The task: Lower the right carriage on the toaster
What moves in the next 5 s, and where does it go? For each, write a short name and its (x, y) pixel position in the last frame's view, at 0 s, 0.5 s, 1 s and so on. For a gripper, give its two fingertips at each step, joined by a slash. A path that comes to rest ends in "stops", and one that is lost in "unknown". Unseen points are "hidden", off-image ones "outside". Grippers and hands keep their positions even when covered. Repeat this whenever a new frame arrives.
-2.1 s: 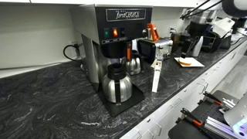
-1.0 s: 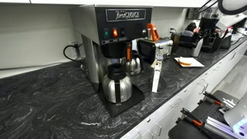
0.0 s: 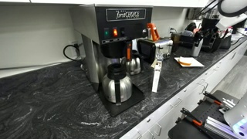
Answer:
gripper: (207, 40)/(197, 46) (204, 38)/(194, 42) (196, 39)/(187, 42) (195, 38)/(186, 42) (194, 37)/(185, 40) (186, 36)/(177, 38) (180, 38)/(172, 39) (176, 40)/(173, 40) (174, 40)/(174, 40) (172, 40)/(172, 40) (171, 43)/(171, 43)

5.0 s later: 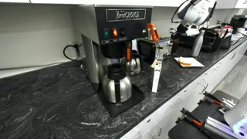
black toaster carriage lever: (169, 45) (169, 45) (169, 45) (169, 47) (169, 50) stops
gripper: (171, 43)/(171, 43) (170, 44)/(170, 44) (170, 44)/(170, 44) (170, 48)/(170, 48) (170, 50)/(170, 50) (170, 50)/(170, 50) (170, 51)/(170, 51) (170, 51)/(170, 51) (170, 51)/(170, 51) (171, 51)/(170, 51) (174, 50)/(174, 50)

